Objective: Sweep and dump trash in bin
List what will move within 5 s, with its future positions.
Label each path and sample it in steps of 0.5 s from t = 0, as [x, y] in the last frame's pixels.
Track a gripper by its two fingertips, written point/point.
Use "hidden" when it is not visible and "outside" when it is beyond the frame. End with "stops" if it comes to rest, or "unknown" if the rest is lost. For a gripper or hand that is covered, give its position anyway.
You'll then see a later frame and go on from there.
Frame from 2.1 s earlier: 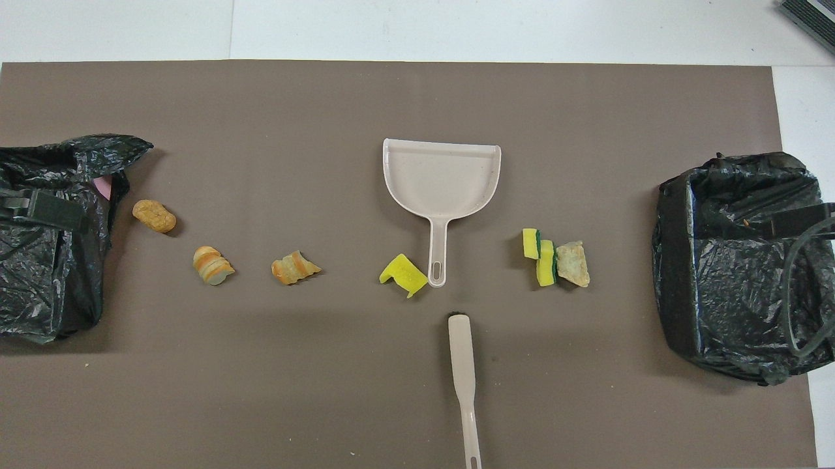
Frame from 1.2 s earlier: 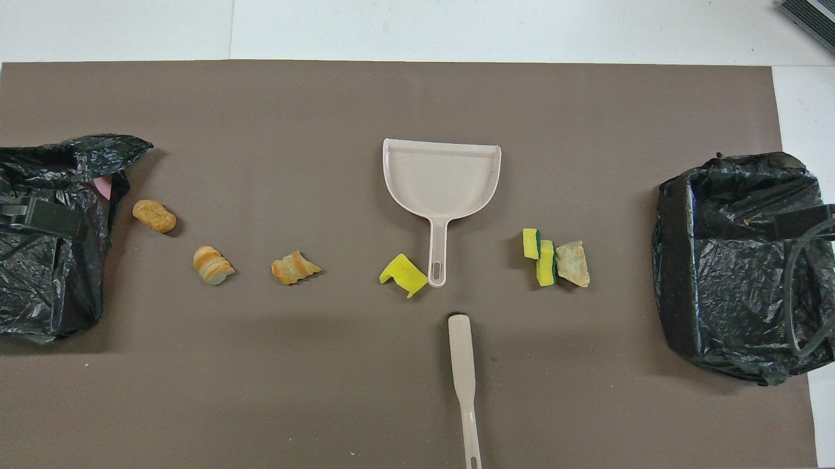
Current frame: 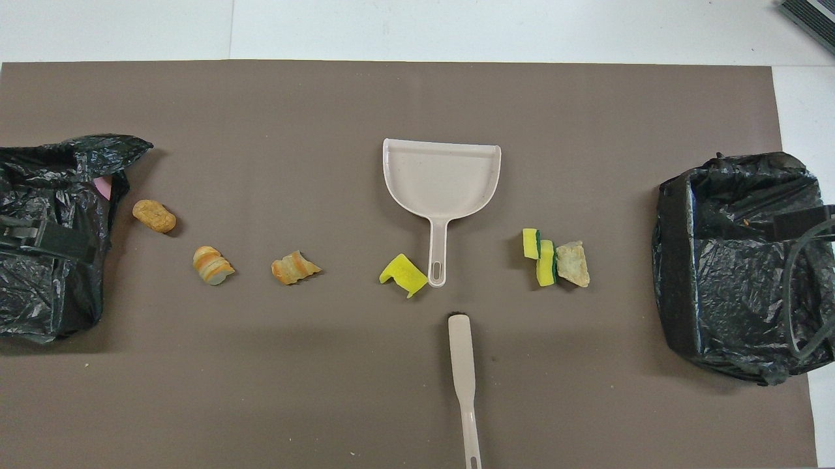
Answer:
beige dustpan: [441, 190] [441, 190] [441, 190] [441, 190] [441, 190] [441, 190] [436, 190] [465, 172] [514, 174] [540, 209] [521, 246]
beige hand brush: [465, 388] [465, 388] [465, 388] [465, 388] [465, 388] [465, 388] [465, 388] [465, 388] [466, 389] [441, 376] [371, 339]
robot's left gripper: [92, 267]/[21, 262] [160, 284]/[95, 273] [222, 300]/[164, 288] [301, 323]/[249, 312] [386, 364]/[335, 357] [447, 404]/[396, 397] [483, 426]/[432, 416] [498, 420]/[449, 414] [480, 419]/[458, 417] [458, 418]/[444, 417] [387, 364]/[372, 367]
robot's right gripper: outside/[761, 234] [722, 227]/[652, 230] [619, 221]/[560, 225] [503, 233]/[451, 229] [472, 246]/[425, 242] [454, 255]/[416, 253] [446, 253]/[430, 253] [493, 226]/[478, 232] [596, 220]/[586, 233] [639, 216]/[636, 233] [599, 240]/[600, 257]

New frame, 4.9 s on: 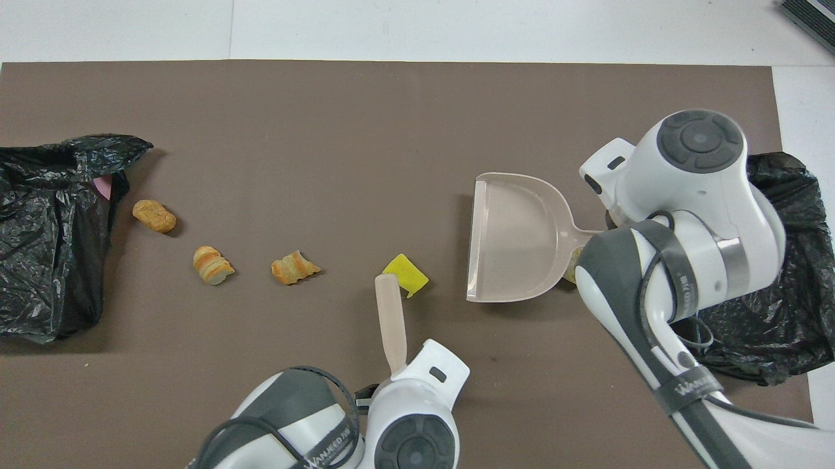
beige dustpan: [527, 240] [501, 266] [467, 279] [454, 278] [450, 278] [442, 278] stops
beige hand brush: [394, 352] [296, 300] [188, 270] [124, 254] [129, 263] [204, 282] [295, 307] [383, 336] [381, 332] [349, 317] [328, 333]
brown oval nugget: [154, 216] [154, 216] [154, 216] [156, 217] [177, 221] [248, 234] [336, 258] [420, 283] [430, 283] [426, 278] [424, 276]
rounded striped croissant piece: [213, 266] [213, 266] [213, 266] [213, 266] [215, 267] [240, 276] [327, 307] hidden [382, 327] stops
pointed striped croissant piece: [295, 268] [295, 268] [295, 268] [295, 268] [295, 268] [302, 269] [358, 276] [433, 308] [442, 312] stops
yellow sponge piece: [404, 275] [404, 275] [392, 272] [382, 268] [378, 265] [374, 262] [399, 266] [452, 269] stops
robot's left gripper: [406, 380]/[392, 383] [316, 321]/[302, 327] [208, 289]/[193, 295] [126, 274]/[110, 276] [132, 289]/[117, 287] [208, 305]/[195, 301] [298, 330]/[285, 326] [390, 360]/[377, 357] [412, 344]/[398, 344] [385, 318]/[371, 321] [329, 358]/[316, 362]
robot's right gripper: [611, 233]/[611, 250] [580, 253]/[581, 270] [543, 271]/[544, 287] [529, 275]/[528, 291] [524, 277]/[523, 293] stops

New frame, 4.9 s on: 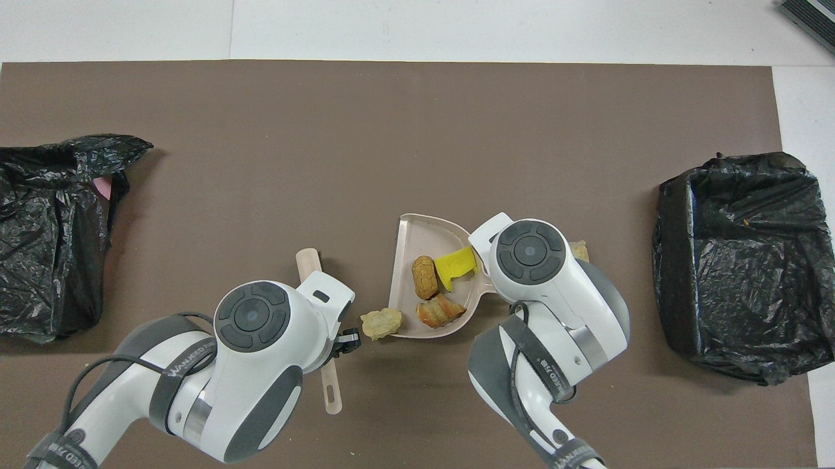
beige dustpan: [442, 278] [442, 278] [442, 278] [442, 278] [455, 265] [478, 245] [568, 223] [719, 239] [818, 284] [813, 289] [810, 291]
beige hand brush: [320, 328] [354, 348] [386, 360] [395, 349] [379, 342] [356, 333] [368, 348] [405, 386] stops
brown oval nugget: [424, 276] [424, 276] [424, 276] [425, 277] [438, 265] [459, 243] [543, 220] [691, 236] [784, 278] [739, 274] [712, 271]
rounded striped croissant piece: [381, 323] [384, 322] [414, 322] [421, 319] [431, 307] [447, 287] [526, 267] [672, 283] [770, 328] [734, 328] [711, 328]
pointed striped croissant piece: [440, 311] [440, 311] [449, 304] [452, 300] [465, 289] [486, 270] [569, 253] [717, 271] [815, 309] [775, 302] [749, 301]
yellow sponge piece: [454, 266] [454, 266] [454, 261] [453, 258] [467, 246] [491, 226] [581, 205] [731, 221] [825, 264] [800, 261] [783, 263]
robot's left gripper: [336, 347]/[322, 351] [363, 369]/[350, 371] [401, 381]/[387, 382] [407, 369]/[393, 370] [364, 350]/[351, 353] [354, 350]/[341, 352] [382, 366]/[369, 369] [419, 413]/[406, 416] [419, 377]/[377, 386] [373, 298]/[323, 305] [286, 233]/[234, 236]
robot's right gripper: [519, 279]/[518, 295] [519, 279]/[518, 295] [520, 279]/[518, 295] [520, 279]/[518, 295] [520, 279]/[518, 295] [535, 264]/[532, 280] [661, 238]/[656, 256] outside/[834, 284] outside outside outside

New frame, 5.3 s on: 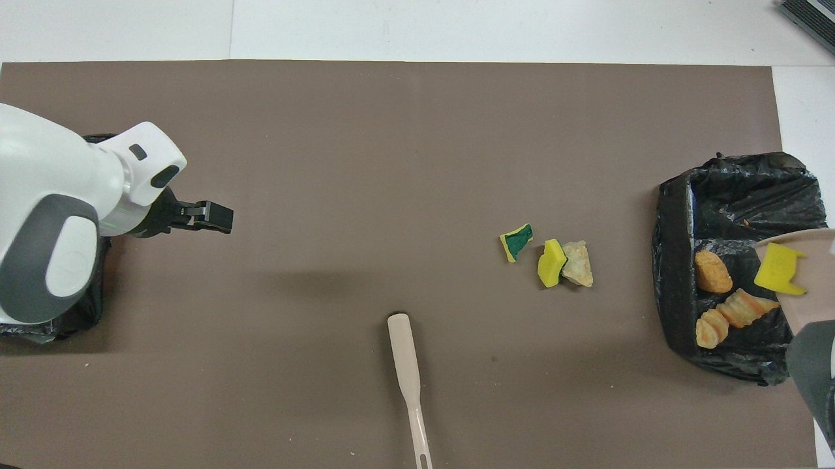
beige dustpan: [812, 289] [816, 303] [793, 312] [662, 280] [482, 186] [425, 173] [393, 175] stops
yellow sponge piece: [780, 268] [770, 266] [761, 264] stops
robot's left gripper: [215, 225]/[159, 224] [138, 226]/[78, 222] [102, 234]/[34, 234] [98, 234]/[25, 231] [96, 234]/[24, 232] stops
robot's right gripper: outside outside outside [688, 304]/[674, 321] [511, 262]/[494, 268] [410, 238]/[393, 239] [409, 233]/[386, 235] [437, 265]/[383, 268] [455, 369]/[400, 382] [452, 414]/[403, 432] [450, 424]/[403, 442]

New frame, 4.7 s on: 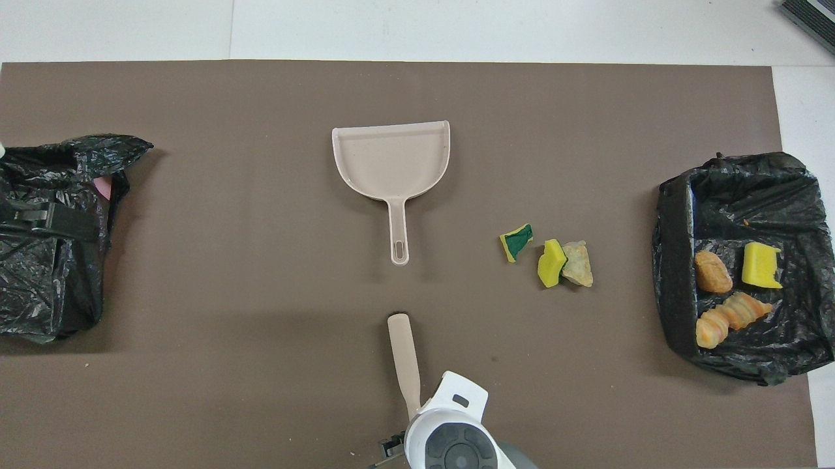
beige dustpan: [393, 175] [393, 175] [393, 175] [393, 175] [393, 175] [393, 175] [393, 175] [393, 175] [377, 171] [340, 169] [308, 188]
beige hand brush: [410, 388] [410, 388] [410, 388] [417, 384] [464, 371] [591, 318] [629, 310] [619, 307] [599, 305] [606, 309] [591, 316]
long yellow-green sponge piece: [551, 263] [551, 263] [551, 263] [551, 263] [551, 263] [551, 263] [551, 263] [551, 263] [531, 268] [517, 271] [517, 271]
pale bread chunk: [577, 263] [577, 263] [577, 263] [577, 263] [577, 263] [577, 263] [577, 263] [577, 263] [556, 267] [541, 270] [541, 270]
robot's left gripper: [90, 234]/[17, 233] [90, 234]/[17, 233] [90, 234]/[17, 233] [93, 234]/[20, 232] [215, 212]/[148, 209] [361, 219]/[306, 215] [405, 225]/[355, 224] [407, 230]/[378, 229] [385, 225]/[369, 224] [299, 221]/[283, 212] [231, 221]/[223, 204]
robot's right gripper: [450, 421]/[402, 439] [450, 425]/[404, 443] [438, 428]/[415, 437] [428, 424]/[415, 428] [475, 415]/[460, 418] [594, 366]/[578, 366] [643, 350]/[628, 351] [624, 343]/[610, 345] [578, 352]/[564, 352] [626, 357]/[610, 357] [602, 357]/[587, 358]

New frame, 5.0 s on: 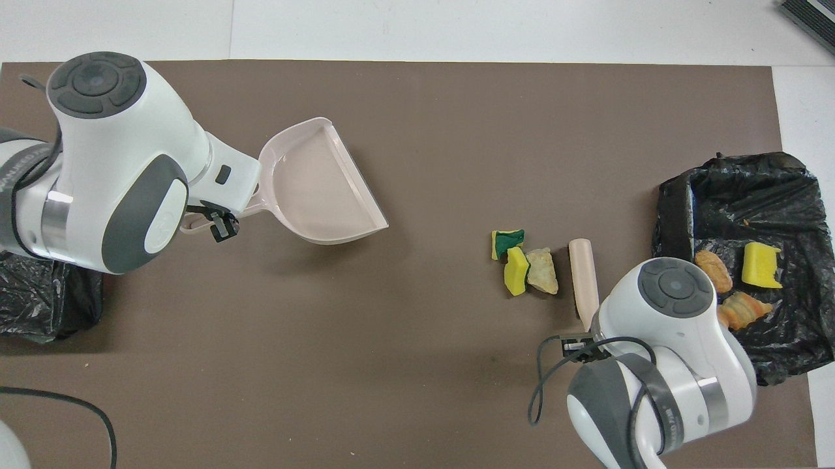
beige dustpan: [307, 189] [310, 199] [370, 249] [391, 259] [393, 258] [372, 242] [337, 220] [288, 207] [207, 201] [154, 204] [79, 208]
beige hand brush: [590, 317] [581, 317] [533, 310] [478, 314] [456, 314] [518, 311] [480, 370] [459, 388] [456, 388] [449, 386] [449, 386]
small yellow-green sponge piece: [506, 242] [506, 242] [481, 231] [452, 228] [424, 222] [399, 206] [367, 184] [318, 170] [240, 162] [188, 165] [111, 169]
long yellow-green sponge piece: [517, 271] [517, 271] [483, 264] [424, 266] [385, 265] [357, 250] [324, 230] [275, 217] [196, 214] [143, 219] [72, 225]
pale bread chunk: [541, 270] [541, 270] [506, 266] [452, 267] [426, 266] [395, 253] [365, 233] [315, 221] [230, 215] [173, 220] [104, 224]
robot's left gripper: [229, 221]/[223, 204] [251, 233]/[251, 216] [297, 265]/[295, 249] [318, 276]/[316, 259] [322, 272]/[320, 256] [299, 255]/[297, 239] [253, 230]/[252, 213] [195, 218]/[195, 200] [100, 219]/[100, 201] [28, 221]/[28, 201] outside
robot's right gripper: [599, 357]/[584, 358] [580, 352]/[566, 352] [542, 348]/[529, 348] [489, 353]/[476, 354] [449, 361]/[436, 361] [542, 349]/[528, 352] [486, 419]/[471, 419] [472, 429]/[458, 431] [465, 428]/[452, 429] [465, 424]/[435, 427] [513, 346]/[461, 344]

